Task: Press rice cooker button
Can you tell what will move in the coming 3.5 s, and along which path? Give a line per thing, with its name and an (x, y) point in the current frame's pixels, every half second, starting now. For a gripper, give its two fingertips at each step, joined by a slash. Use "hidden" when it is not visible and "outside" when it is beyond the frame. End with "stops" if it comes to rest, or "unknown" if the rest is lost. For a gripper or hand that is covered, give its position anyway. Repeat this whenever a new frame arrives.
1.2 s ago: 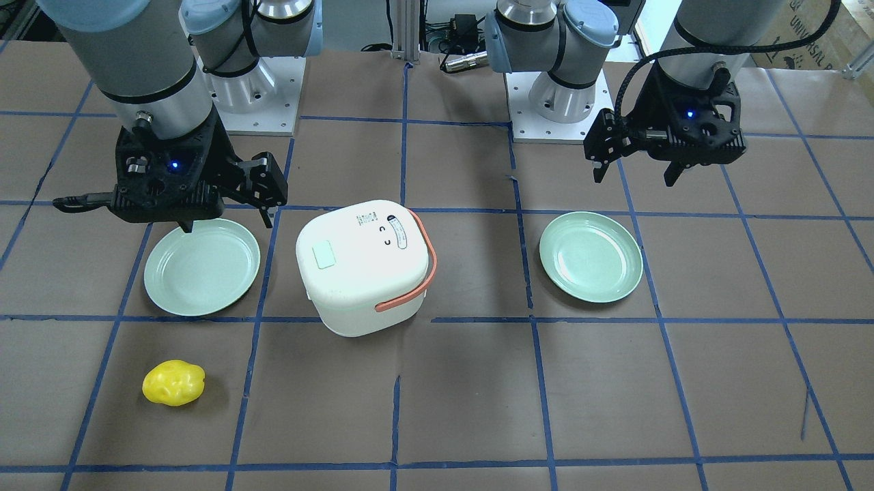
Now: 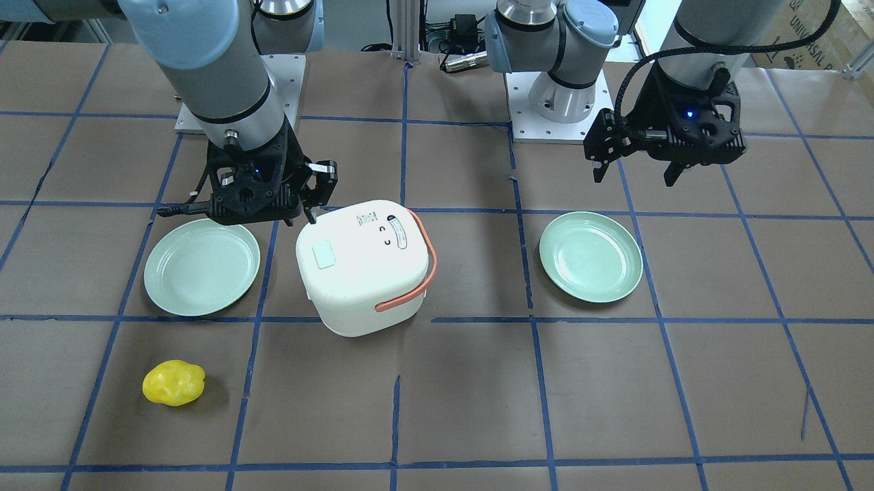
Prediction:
robot's right gripper: (314, 219)/(286, 221) (312, 239)/(312, 239) (315, 249)/(315, 249) (317, 251)/(317, 251) (318, 255)/(318, 255) (318, 244)/(314, 244) (284, 211)/(226, 217) (251, 218)/(173, 224)

